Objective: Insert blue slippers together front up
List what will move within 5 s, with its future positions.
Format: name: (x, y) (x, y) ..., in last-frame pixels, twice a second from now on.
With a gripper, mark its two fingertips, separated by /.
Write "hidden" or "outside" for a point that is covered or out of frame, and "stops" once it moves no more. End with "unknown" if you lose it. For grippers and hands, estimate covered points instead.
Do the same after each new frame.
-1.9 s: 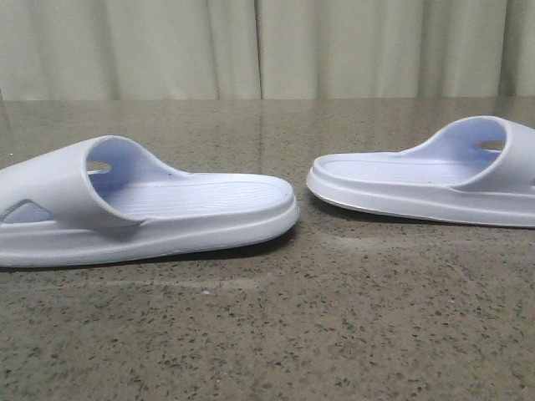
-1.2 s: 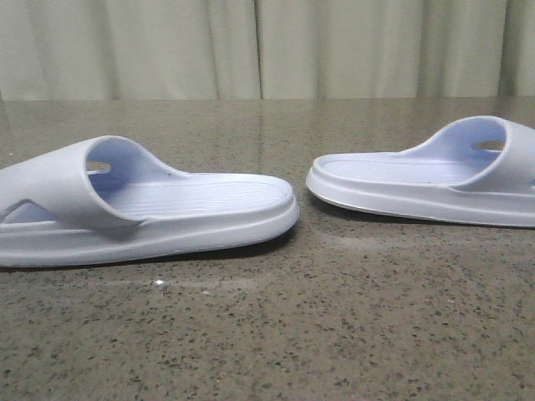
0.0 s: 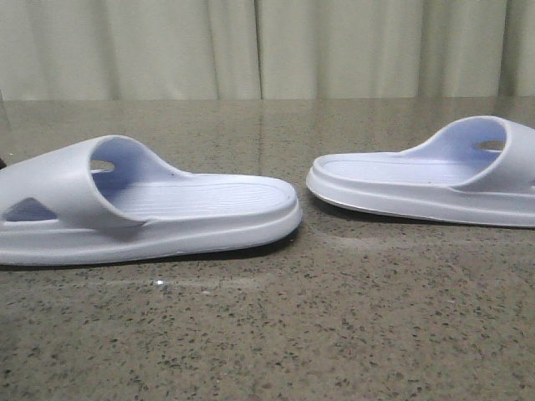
pale blue slipper: (133, 210) (138, 204) (142, 198) (130, 154) (129, 71) (134, 71) (135, 72) (133, 74) (131, 75) stops

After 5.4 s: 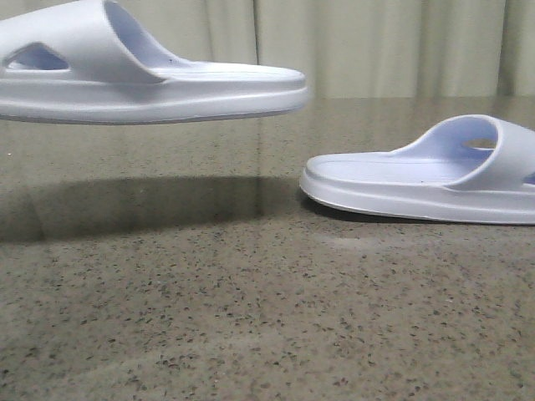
pale blue slipper: (129, 76) (129, 76) (129, 76) (129, 76) (143, 73) (175, 47) (193, 34) (201, 40) (209, 48) (225, 62) (209, 85)
pale blue slipper: (436, 176) (436, 155) (441, 145) (426, 28) (383, 6) (364, 3) (368, 2) (361, 4) (351, 8) (344, 14) (341, 43)
left gripper: outside outside outside outside outside outside outside outside outside (27, 5)/(17, 52) (37, 13)/(24, 56)

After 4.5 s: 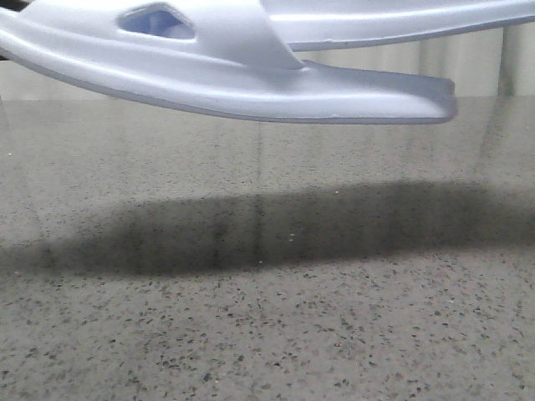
pale blue slipper: (227, 63) (208, 87) (188, 110) (183, 116) (185, 116) (204, 101) (241, 71) (246, 80) (227, 122) (238, 140) (249, 158)
pale blue slipper: (344, 15) (341, 45) (337, 76) (337, 81) (339, 75) (347, 57) (364, 27) (365, 35) (354, 76) (360, 101) (365, 126)
left gripper: (27, 5)/(17, 52) (38, 14)/(25, 57) (49, 22)/(33, 62) (53, 27)/(36, 66) (54, 30)/(36, 69) (53, 25)/(38, 65) (51, 9)/(40, 54) (62, 32)/(49, 75) (88, 83)/(68, 118) (117, 105)/(97, 135) (145, 127)/(125, 151)
right gripper: outside outside (463, 62)/(487, 87) (455, 44)/(484, 72) (443, 18)/(481, 50) (437, 4)/(480, 38) outside outside outside outside outside

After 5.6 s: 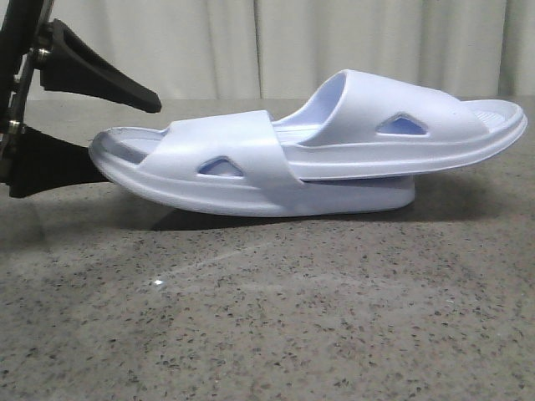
left gripper: (159, 106)/(121, 174) (149, 98)/(111, 148) outside outside outside outside outside outside outside outside outside

